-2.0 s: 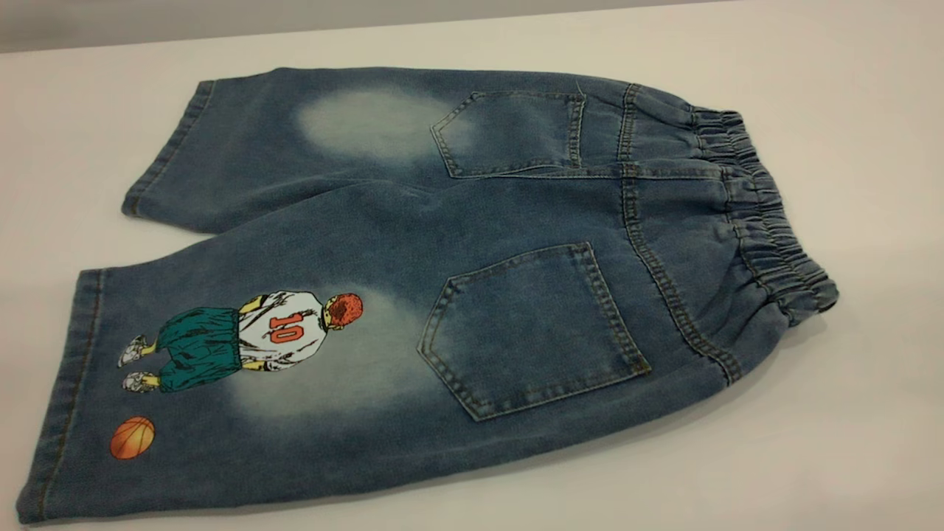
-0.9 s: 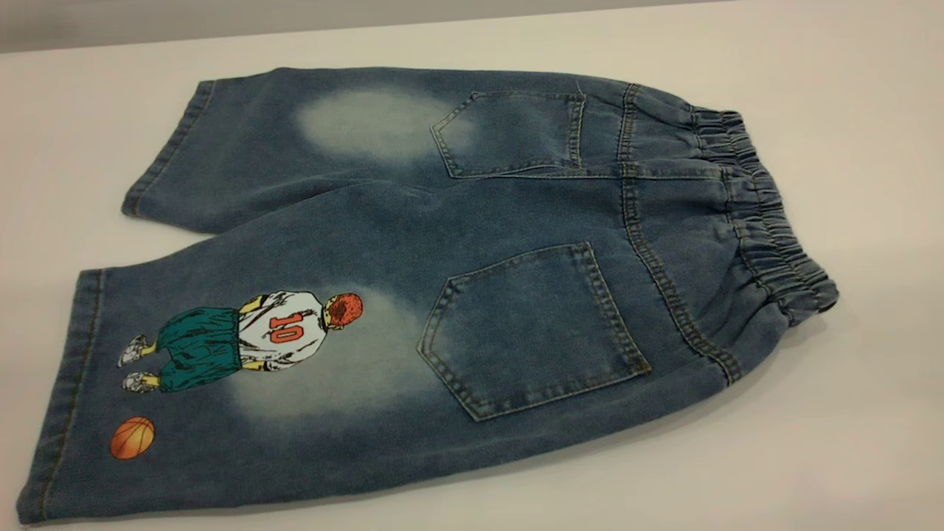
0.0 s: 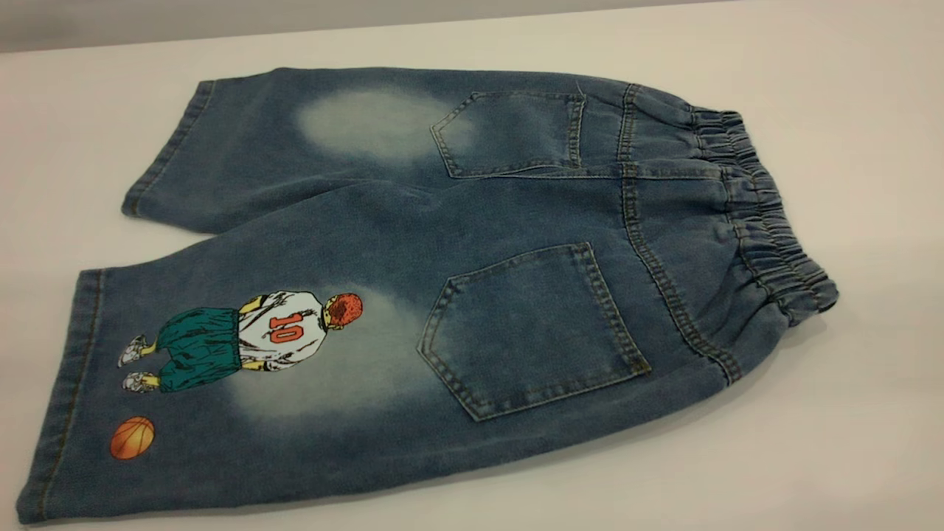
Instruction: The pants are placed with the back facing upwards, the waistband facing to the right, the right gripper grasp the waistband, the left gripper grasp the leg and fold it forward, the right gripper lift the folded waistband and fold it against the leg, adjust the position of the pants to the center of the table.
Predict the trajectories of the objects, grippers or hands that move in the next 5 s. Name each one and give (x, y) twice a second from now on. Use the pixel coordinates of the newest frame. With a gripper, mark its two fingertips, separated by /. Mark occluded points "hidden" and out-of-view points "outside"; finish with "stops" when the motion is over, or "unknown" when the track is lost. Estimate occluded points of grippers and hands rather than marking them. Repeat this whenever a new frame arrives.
robot's right gripper: outside outside outside outside outside (842, 66)/(865, 128) (852, 183)/(889, 236) (857, 218)/(899, 271) (837, 246)/(874, 299) (807, 255)/(834, 310) (802, 252)/(823, 301)

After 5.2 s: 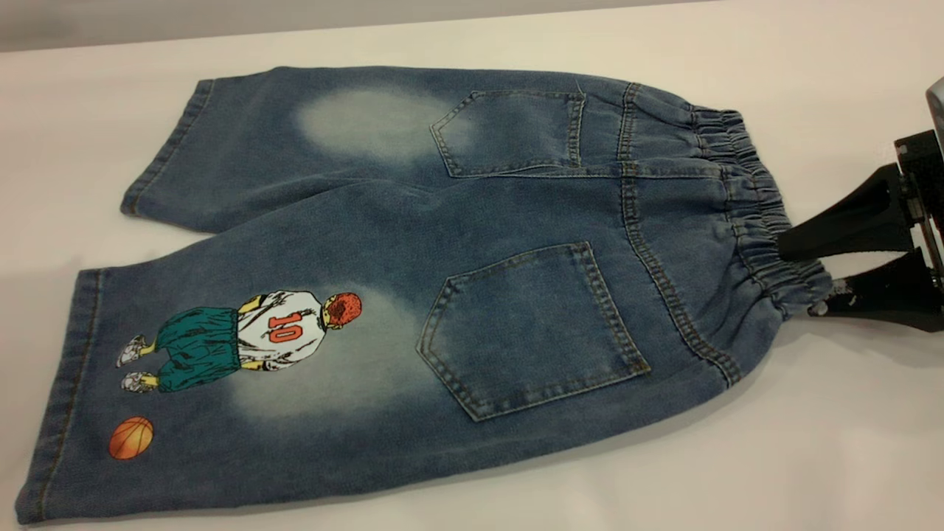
robot's left gripper: outside outside outside (23, 220)/(102, 214) (17, 396)/(97, 395) outside/(64, 485) (30, 502)/(102, 511) (45, 516)/(114, 525) (63, 521)/(93, 525) (61, 530)/outside (48, 429)/(59, 430)
robot's right gripper: (803, 252)/(819, 292) (807, 262)/(812, 277) (810, 271)/(811, 274) (810, 274)/(812, 277) (810, 274)/(812, 277) (810, 274)/(811, 277) (810, 274)/(812, 277) (810, 274)/(812, 277) (810, 274)/(812, 277) (808, 266)/(809, 269) (805, 250)/(806, 254)

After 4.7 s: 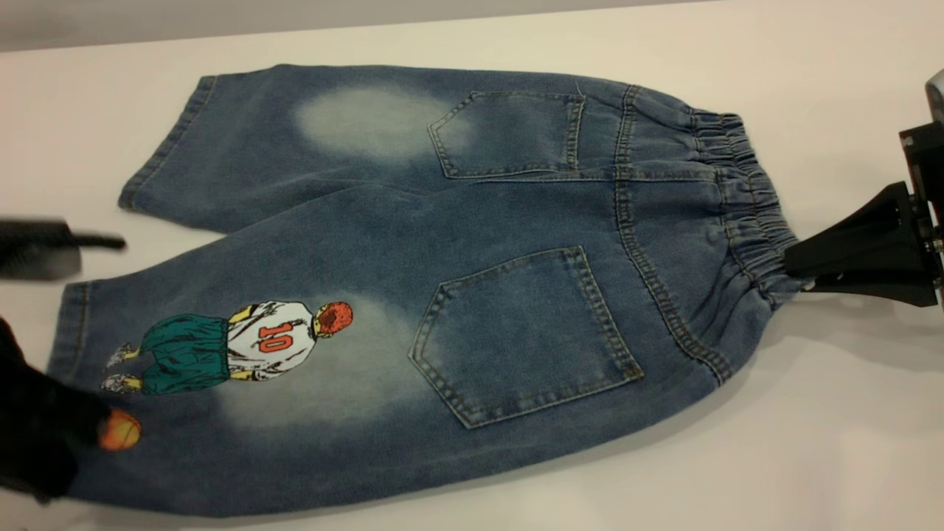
blue denim pants: (420, 280) (430, 254) (441, 213) (466, 162) (463, 145) (462, 136) (472, 106) (475, 85) stops
robot's left gripper: (58, 505)/(69, 506) (45, 378)/(56, 379) (65, 275)/(76, 276) (75, 190)/(86, 192) (93, 106)/(103, 108) (153, 75)/(162, 77) (211, 17)/(219, 19) outside outside outside outside
robot's right gripper: (808, 266)/(809, 269) (803, 238)/(804, 241) (834, 190)/(836, 193) (909, 110)/(911, 113) (848, 71)/(851, 74) (821, 76)/(824, 78) (821, 33)/(823, 35) (821, 17)/(823, 19) (811, 29)/(813, 31) (801, 25)/(803, 26) (753, 28)/(755, 29)

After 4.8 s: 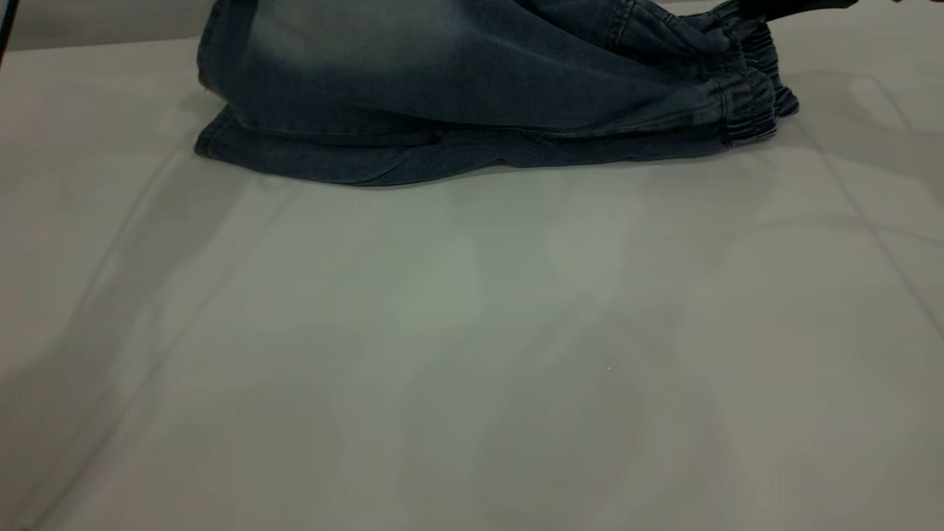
blue denim pants: (472, 80) (468, 83) (465, 87) (463, 94) stops
robot's left gripper: outside outside outside outside outside/(256, 8) outside/(261, 13) outside outside outside outside outside
robot's right gripper: (768, 23)/(771, 25) (755, 25)/(760, 27) (752, 7)/(792, 26) (754, 2)/(797, 22) outside/(818, 24) outside/(820, 43) (787, 75)/(809, 122) (774, 86)/(791, 133) (747, 77)/(760, 125) (713, 86)/(723, 113) (726, 102)/(729, 108)

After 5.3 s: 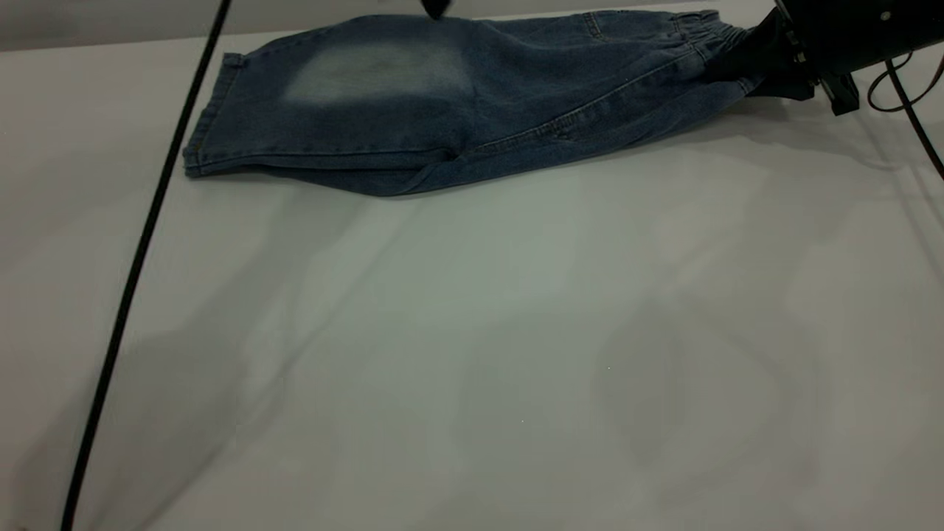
blue denim pants: (465, 97) (465, 97) (452, 96) (429, 95) (413, 94) (413, 94) (413, 94) (403, 95) (385, 97) (367, 99) (366, 99)
robot's left gripper: outside/(439, 10) (438, 85)/(478, 101) (438, 113)/(477, 130) (438, 116)/(477, 132) (427, 81)/(468, 97) outside/(388, 20) (308, 55)/(352, 72) (304, 106)/(346, 122) (303, 108)/(346, 124) (303, 108)/(345, 125) (281, 29)/(326, 49)
robot's right gripper: (735, 88)/(739, 94) (737, 86)/(740, 92) (706, 38)/(710, 44) outside outside outside outside outside outside outside outside

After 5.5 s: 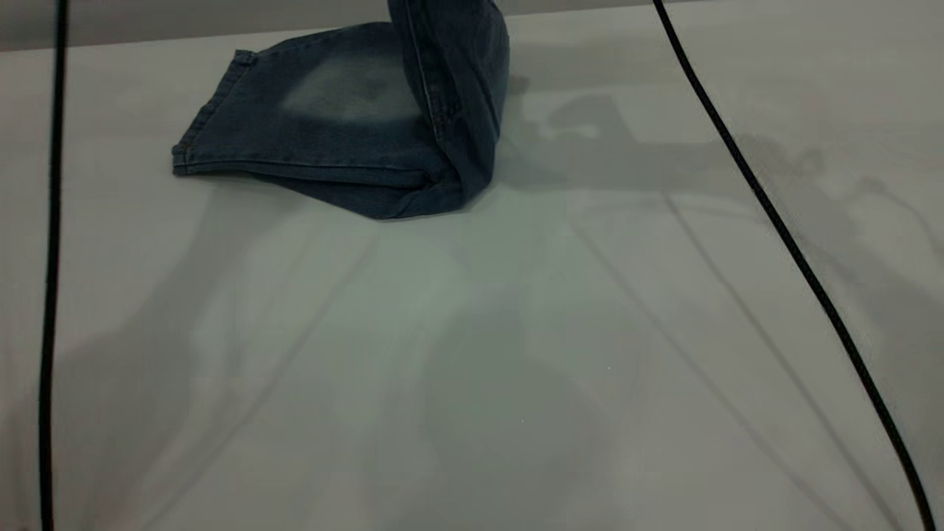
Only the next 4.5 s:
blue denim pants: (366, 99) (362, 107) (355, 116) (345, 120) (339, 121) stops
robot's left gripper: outside outside outside outside outside outside outside outside outside/(363, 1) (319, 86)/(360, 101)
robot's right gripper: outside outside (346, 27)/(353, 33) (320, 35)/(355, 66) outside/(374, 40) outside outside outside outside outside

